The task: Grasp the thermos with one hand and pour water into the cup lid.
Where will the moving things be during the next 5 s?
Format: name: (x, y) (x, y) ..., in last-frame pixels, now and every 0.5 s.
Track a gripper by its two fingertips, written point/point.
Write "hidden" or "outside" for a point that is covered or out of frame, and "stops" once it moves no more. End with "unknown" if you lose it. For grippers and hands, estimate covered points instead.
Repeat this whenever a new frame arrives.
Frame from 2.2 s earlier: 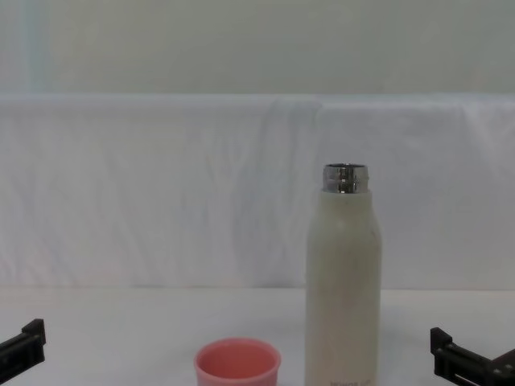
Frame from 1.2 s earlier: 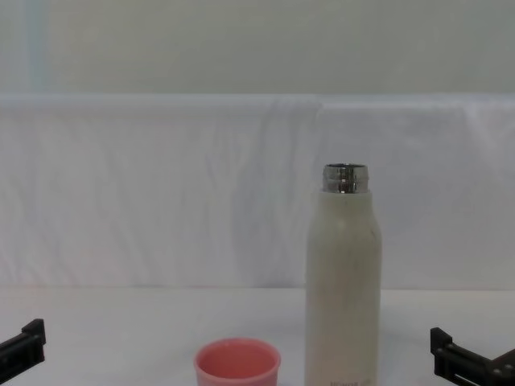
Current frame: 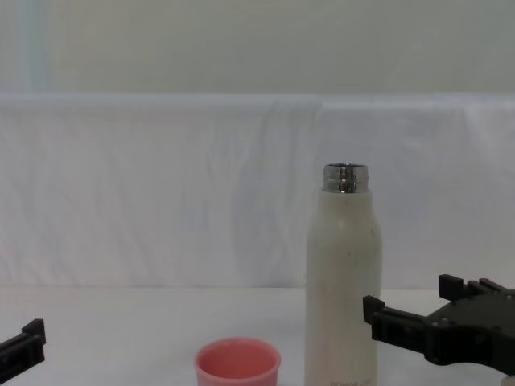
robot's right gripper: (365, 298)/(437, 281) (346, 300)/(414, 283) (327, 286)/(393, 271) (321, 278)/(386, 265) (316, 278)/(381, 266) (311, 277)/(376, 266) (307, 277)/(371, 266) (307, 273)/(371, 262) (303, 271)/(366, 261) stops

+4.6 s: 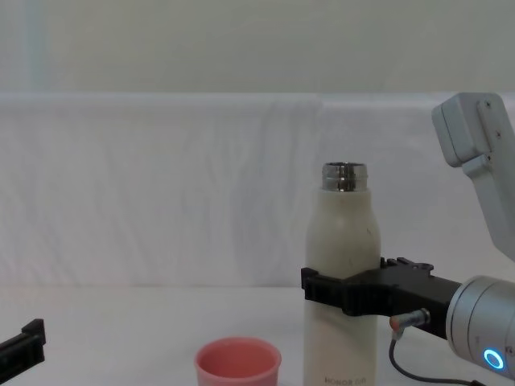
cream thermos bottle: (342, 290) (344, 288) (354, 275) (367, 267) (373, 281) (378, 294) (375, 299) (371, 304) (370, 308) (370, 311) (370, 314)
robot's right gripper: (304, 271)/(365, 261) (305, 271)/(365, 261) (311, 256)/(372, 245) (337, 249)/(398, 221) (340, 272)/(393, 220) (338, 310)/(377, 241) (346, 328)/(374, 253) (341, 339)/(363, 260) (339, 337)/(358, 259) (345, 343)/(359, 262) (349, 348)/(359, 267)

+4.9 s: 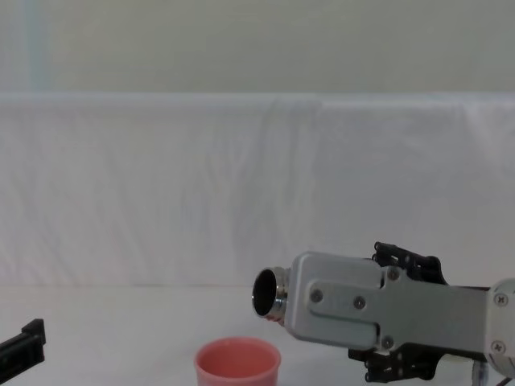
cream thermos bottle: (370, 314) (370, 316) (367, 316) (363, 313) (363, 312) (364, 310) (360, 308) stops
robot's right gripper: (348, 347)/(358, 266) (353, 353)/(360, 271) (349, 354)/(354, 272) (346, 352)/(349, 271) (349, 349)/(350, 268) (351, 348)/(350, 267) (347, 346)/(343, 265) (347, 342)/(342, 262) (351, 340)/(346, 261) (350, 340)/(346, 261) (349, 342)/(343, 263)

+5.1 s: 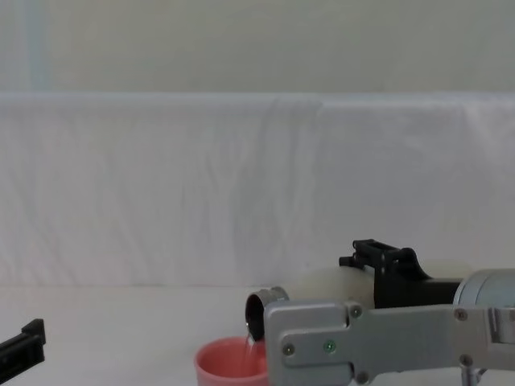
cream thermos bottle: (359, 306) (356, 306) (355, 303) (360, 291) (370, 273) (394, 251) (403, 249) (400, 257) (374, 260) (354, 263) (337, 275)
robot's right gripper: (348, 343)/(342, 263) (344, 342)/(338, 263) (344, 342)/(337, 262) (344, 336)/(340, 256) (349, 309)/(358, 229) (359, 272)/(393, 198) (360, 254)/(417, 206) (357, 249)/(419, 221) (334, 245)/(395, 231) (313, 247)/(373, 239) (300, 256)/(360, 248)

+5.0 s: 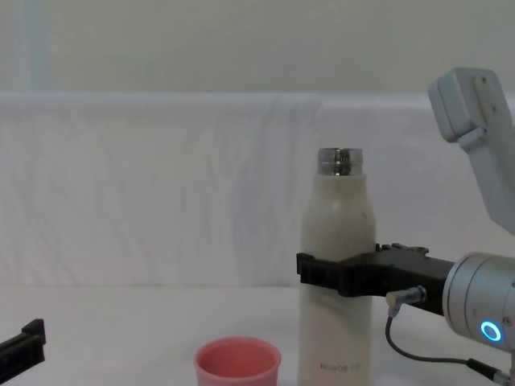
cream thermos bottle: (337, 275) (333, 280) (333, 286) (334, 289) (334, 291) (334, 291) (334, 291) (340, 292) (339, 295) stops
robot's right gripper: (300, 256)/(360, 248) (296, 261)/(356, 252) (296, 266)/(356, 257) (295, 270)/(356, 262) (296, 272)/(356, 263) (295, 273)/(358, 264) (295, 271)/(358, 262) (308, 269)/(372, 261) (314, 268)/(380, 262) (334, 273)/(402, 266) (321, 303)/(391, 287)

